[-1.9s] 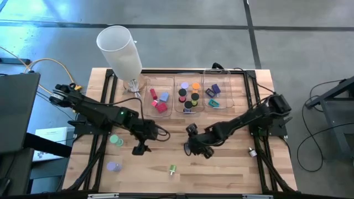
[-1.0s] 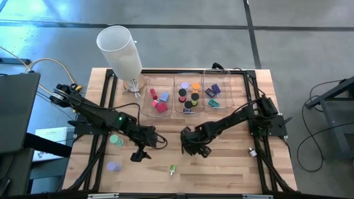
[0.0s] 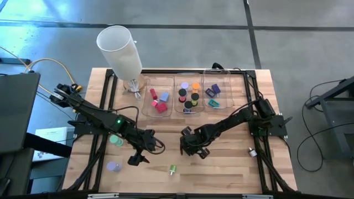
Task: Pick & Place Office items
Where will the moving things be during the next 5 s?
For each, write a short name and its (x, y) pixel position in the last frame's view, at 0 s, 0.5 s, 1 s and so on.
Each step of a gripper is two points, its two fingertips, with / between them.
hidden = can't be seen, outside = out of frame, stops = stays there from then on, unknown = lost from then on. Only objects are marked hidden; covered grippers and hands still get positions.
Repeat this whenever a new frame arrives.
blue rectangular stamp: hidden hidden (202, 131) (220, 105) (217, 92) hidden hidden hidden hidden (221, 85) (221, 85)
robot's right gripper: (190, 146)/(188, 143) (194, 139)/(193, 138) (205, 127)/(205, 125) (221, 103)/(222, 101) (221, 90)/(222, 89) (220, 92)/(221, 91) (222, 91)/(223, 90) (221, 89)/(224, 86) (219, 87)/(224, 80) (210, 105)/(214, 98) (221, 124)/(227, 115)

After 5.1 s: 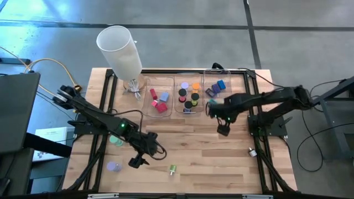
robot's left gripper: (156, 153)/(149, 165) (157, 153)/(150, 164) (157, 153)/(150, 164) (157, 154)/(150, 164) (157, 154)/(150, 164) (157, 154)/(150, 164) (157, 154)/(150, 164) (159, 154)/(151, 165) (162, 153)/(156, 165) (179, 150)/(171, 162) (182, 131)/(177, 142)
robot's right gripper: (223, 128)/(227, 118) (235, 140)/(242, 130) (246, 149)/(253, 140) (247, 152)/(254, 143) (249, 154)/(256, 145) (247, 154)/(254, 146) (250, 159)/(256, 152) (251, 156)/(254, 153) (229, 155)/(231, 152) (194, 143)/(194, 138) (191, 147)/(191, 141)

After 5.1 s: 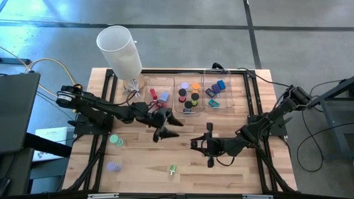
robot's left gripper: (183, 127)/(179, 137) (188, 128)/(181, 135) (188, 125)/(183, 131) (189, 126)/(185, 129) (188, 131)/(186, 132) (188, 131)/(186, 132) stops
robot's right gripper: (190, 146)/(190, 141) (186, 138)/(186, 133) (184, 131)/(185, 126) (185, 131)/(185, 126) (185, 132)/(185, 127) (183, 131)/(184, 127) (180, 133)/(180, 129) stops

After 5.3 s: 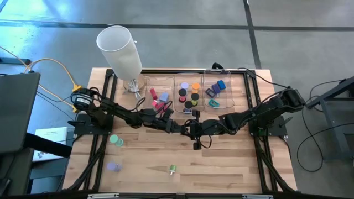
small white bottle with black cap: hidden hidden (173, 105) (165, 97) (161, 96) (167, 104) (175, 119) (175, 124) (163, 106) (153, 93) (157, 96)
robot's left gripper: (188, 130)/(188, 130) (188, 130)/(188, 131) (185, 116)/(181, 117) (169, 99)/(163, 102) (166, 98)/(160, 101) (171, 107)/(163, 110) (184, 120)/(177, 126) (188, 122)/(187, 128) (154, 87)/(163, 89) (151, 86)/(161, 89) (156, 91)/(165, 94)
robot's right gripper: (181, 134)/(181, 129) (183, 135)/(184, 120) (190, 135)/(193, 120) (191, 139)/(194, 125) (189, 138)/(192, 123) (188, 136)/(191, 122) (190, 141)/(192, 127) (198, 152)/(199, 139) (204, 166)/(203, 152) stops

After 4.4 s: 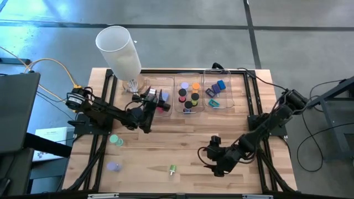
small white bottle with black cap: (153, 92) (157, 96) (158, 96) (157, 93) (159, 87) (160, 86) (159, 90) (158, 92) (157, 92) hidden hidden
robot's left gripper: (152, 86)/(161, 89) (155, 89)/(164, 92) (156, 90)/(165, 92) (156, 87)/(165, 90) (158, 79)/(166, 83) (159, 77)/(166, 81) (161, 84)/(166, 90) (157, 82)/(161, 87) (159, 83)/(162, 89) (162, 87)/(162, 92) (159, 84)/(161, 93)
robot's right gripper: (204, 166)/(203, 152) (203, 167)/(203, 152) (203, 167)/(203, 152) (202, 165)/(202, 151) (200, 162)/(201, 147) (196, 154)/(197, 141) (194, 149)/(196, 136) (194, 150)/(196, 137) (194, 150)/(196, 137) (194, 150)/(195, 137) (191, 147)/(194, 134)

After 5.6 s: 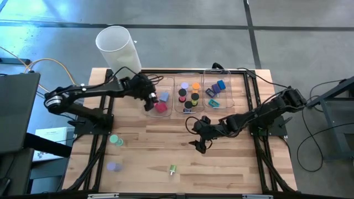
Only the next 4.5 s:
robot's left gripper: (156, 94)/(158, 101) (162, 92)/(165, 97) (160, 87)/(166, 90) (161, 85)/(168, 88) (163, 84)/(170, 87) (170, 94)/(172, 99) (166, 124)/(160, 134) (161, 137)/(157, 149) (152, 140)/(150, 151) (154, 133)/(151, 146)
robot's right gripper: (189, 143)/(192, 131) (188, 143)/(191, 131) (189, 145)/(191, 132) (190, 148)/(192, 136) stops

